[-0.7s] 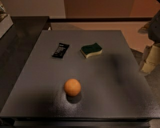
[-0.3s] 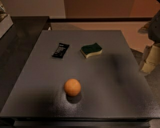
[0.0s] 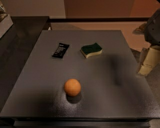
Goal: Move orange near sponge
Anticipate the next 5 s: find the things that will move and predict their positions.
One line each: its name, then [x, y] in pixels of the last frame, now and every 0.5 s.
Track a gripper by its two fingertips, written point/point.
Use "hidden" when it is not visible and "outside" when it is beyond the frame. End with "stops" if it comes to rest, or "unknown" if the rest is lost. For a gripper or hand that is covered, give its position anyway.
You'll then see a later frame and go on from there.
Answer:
orange: [72, 88] [72, 88] [72, 88] [72, 88] [72, 88] [73, 87] [73, 86] [73, 85] [75, 77] [80, 65] [84, 53]
robot gripper: [140, 75]/[134, 32] [126, 83]/[118, 38] [112, 91]/[102, 46] [99, 99]/[88, 55] [91, 106]/[82, 61] [84, 107]/[77, 66] [78, 102]/[73, 71] [72, 96]/[70, 76] [73, 86]/[72, 70] [76, 73]/[76, 58] [81, 61]/[82, 48]

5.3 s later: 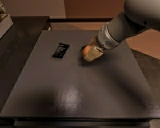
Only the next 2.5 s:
orange: [89, 52] [94, 53] [97, 53] [98, 54] [99, 55] [99, 55]
robot gripper: [86, 59]/[88, 46] [91, 59]/[93, 47] [93, 60]/[95, 47] [94, 60]/[97, 48] [94, 65]/[100, 45] [94, 70]/[104, 41]

